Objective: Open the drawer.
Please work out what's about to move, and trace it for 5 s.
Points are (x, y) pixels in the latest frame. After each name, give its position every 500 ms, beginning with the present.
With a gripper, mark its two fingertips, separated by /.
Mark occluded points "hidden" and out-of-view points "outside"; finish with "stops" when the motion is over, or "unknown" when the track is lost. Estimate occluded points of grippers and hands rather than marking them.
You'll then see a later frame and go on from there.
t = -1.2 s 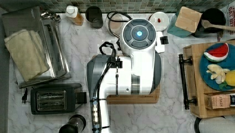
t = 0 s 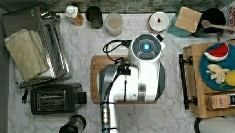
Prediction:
wooden drawer with black handle: (213, 80) (213, 80) (213, 80) (213, 80) (213, 80) (213, 80) (213, 80) (213, 80) (213, 80) (209, 80) (196, 82)
gripper: (148, 64)/(129, 64) (171, 66)/(153, 70) (189, 76)/(170, 78) (188, 73)/(170, 76) (186, 74)/(170, 78) (192, 79)/(176, 82) (192, 79)/(176, 80) (189, 78)/(173, 78) (185, 78)/(170, 79) (185, 79)/(170, 80) (177, 79)/(162, 79)

